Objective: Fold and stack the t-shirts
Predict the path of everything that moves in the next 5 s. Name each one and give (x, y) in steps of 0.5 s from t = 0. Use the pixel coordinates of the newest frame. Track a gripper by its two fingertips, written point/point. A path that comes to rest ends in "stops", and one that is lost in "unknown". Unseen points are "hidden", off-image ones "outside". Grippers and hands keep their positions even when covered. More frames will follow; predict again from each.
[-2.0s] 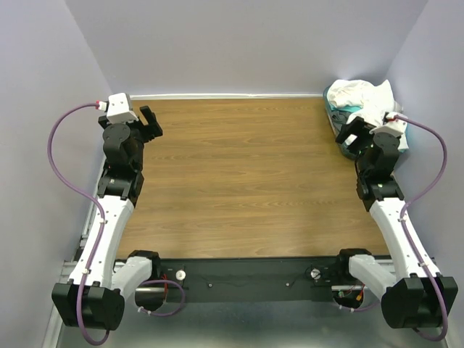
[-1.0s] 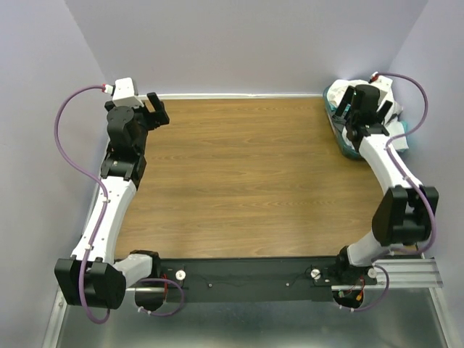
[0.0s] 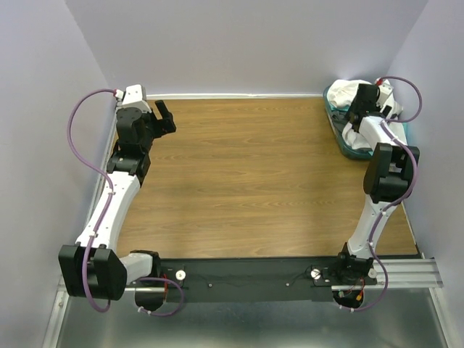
white t-shirt: (368, 109) (368, 109) (355, 98) (318, 101) (286, 131) (253, 161) (246, 167) stops
robot's left gripper: (146, 119)/(171, 113) (148, 116)/(172, 110) (154, 112)/(177, 107) (156, 104)/(179, 100) (152, 106)/(176, 102) (174, 145)/(194, 142) (174, 158)/(189, 154) (176, 157)/(189, 154) (180, 159)/(190, 157) (188, 157)/(188, 157) (178, 120)/(178, 120)
robot's right gripper: (356, 115)/(374, 124) (372, 114)/(372, 114) (379, 79)/(379, 79) (293, 47)/(293, 46) (291, 77)/(300, 78) (284, 136)/(306, 140) (280, 143)/(301, 148) (277, 145)/(298, 151) (277, 145)/(297, 151) (278, 145)/(298, 150) (274, 135)/(290, 137)

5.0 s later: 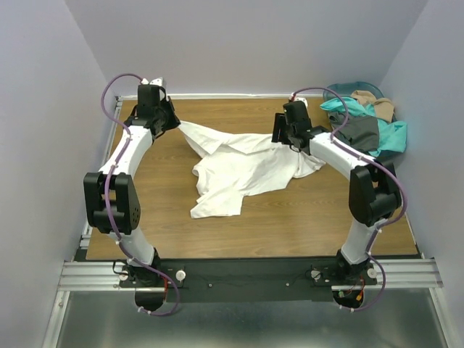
white t-shirt: (245, 166) (241, 165) (240, 166) (243, 184) (243, 186) (243, 186) (243, 186) (243, 186) (232, 163) (232, 96) (217, 88)
robot's left gripper: (178, 121)/(178, 121) (169, 121)/(169, 121) (166, 120)/(166, 120) (162, 127)/(162, 127) (164, 133)/(164, 133) (165, 136)/(165, 136) (165, 137)/(165, 137) (165, 137)/(165, 137) (162, 87)/(162, 87) (141, 23)/(141, 23) outside
robot's right gripper: (274, 136)/(291, 137) (276, 143)/(289, 144) (291, 157)/(291, 157) (299, 182)/(301, 183) (291, 139)/(303, 142) (291, 136)/(302, 138) (291, 142)/(300, 144) (295, 144)/(295, 144) (304, 102)/(304, 102) (336, 32)/(336, 32) (381, 15)/(381, 15)

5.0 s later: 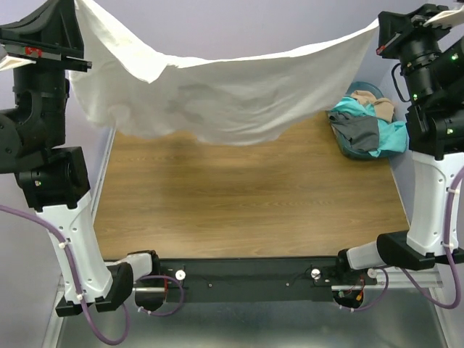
white t-shirt: (216, 88) (227, 134) (231, 115) (236, 94) (221, 151) (236, 186) (226, 170) (226, 170) (226, 170) (228, 159) (231, 154)
robot's left gripper: outside (135, 16)/(135, 16) (144, 27)/(144, 27) (109, 18)/(109, 18) outside (173, 83)/(189, 79) (165, 107)/(185, 102) (163, 145)/(183, 139) (166, 146)/(185, 140) (171, 131)/(189, 125) (174, 118)/(192, 112)
robot's right gripper: (386, 13)/(386, 13) (337, 48)/(337, 48) (333, 55)/(333, 55) (380, 45)/(380, 45) (389, 41)/(389, 41) (309, 102)/(321, 104) (289, 113)/(309, 114) (270, 144)/(288, 144) (271, 147)/(290, 150) (277, 136)/(294, 142) (276, 129)/(294, 134)

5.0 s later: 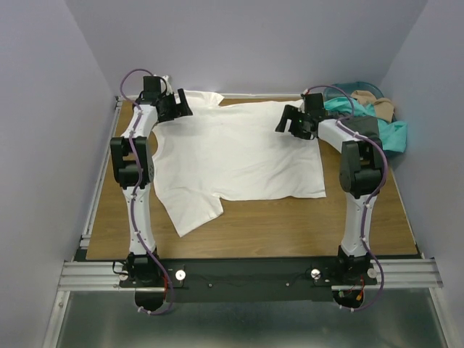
white t-shirt: (231, 154) (231, 153) (231, 151) (228, 144) (227, 139) stops
robot's left gripper: (174, 118)/(192, 112) (169, 145)/(189, 139) (172, 148)/(190, 140) (173, 130)/(190, 122) (173, 125)/(190, 118) (149, 126)/(172, 119) (155, 182)/(174, 173) (161, 199)/(173, 192) (165, 197)/(173, 193) (164, 200)/(171, 196) (164, 200)/(168, 197)
robot's right gripper: (276, 129)/(294, 134) (272, 139)/(290, 142) (271, 148)/(289, 151) (266, 136)/(283, 140) (263, 129)/(280, 132) (269, 123)/(287, 126) (280, 149)/(300, 155) (285, 160)/(305, 166) (286, 161)/(306, 167) stops

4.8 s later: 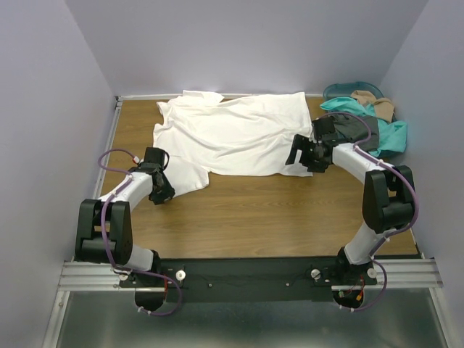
white t-shirt: (227, 138) (227, 138) (227, 138) (227, 138) (228, 139) (232, 143) (234, 150) (235, 154) (236, 150) (236, 144) (236, 140)
robot's left gripper: (163, 201)/(171, 197) (166, 195)/(166, 195) (167, 185)/(167, 185) (166, 185)/(166, 185) (165, 182)/(165, 182) (161, 177)/(161, 177) (156, 186)/(156, 186) (157, 189)/(157, 189) (160, 153)/(160, 153) (165, 129)/(165, 129) (167, 123)/(167, 123)
robot's right gripper: (288, 163)/(308, 169) (289, 162)/(309, 169) (307, 167)/(323, 174) (308, 173)/(319, 177) (311, 174)/(311, 174) (317, 182)/(317, 182) (322, 195)/(322, 195) (324, 204)/(324, 204) (319, 178)/(319, 178) (315, 158)/(315, 158) (319, 150)/(319, 150)

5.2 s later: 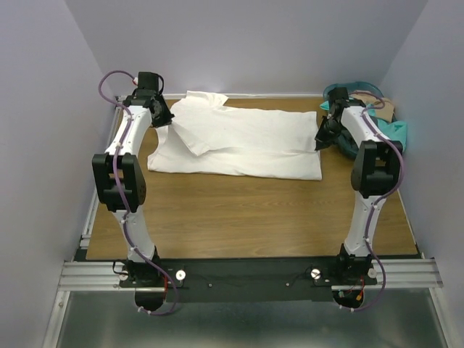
white t-shirt: (236, 140) (236, 140) (236, 140) (234, 141) (236, 153) stops
robot's left gripper: (169, 122)/(169, 122) (165, 119)/(182, 110) (173, 158)/(190, 149) (170, 164)/(187, 155) (165, 181)/(182, 170) (188, 166)/(204, 158) (192, 165)/(208, 158) (200, 157)/(216, 150) (208, 148)/(224, 142) (218, 138)/(232, 133) (192, 138)/(207, 131)
robot's right gripper: (317, 149)/(317, 149) (310, 138)/(324, 144) (298, 153)/(313, 158) (297, 166)/(312, 171) (300, 182)/(314, 189) (299, 175)/(313, 182) (299, 173)/(313, 180) (299, 171)/(313, 178) (299, 171)/(313, 178) (299, 171)/(313, 178) (297, 159)/(311, 165)

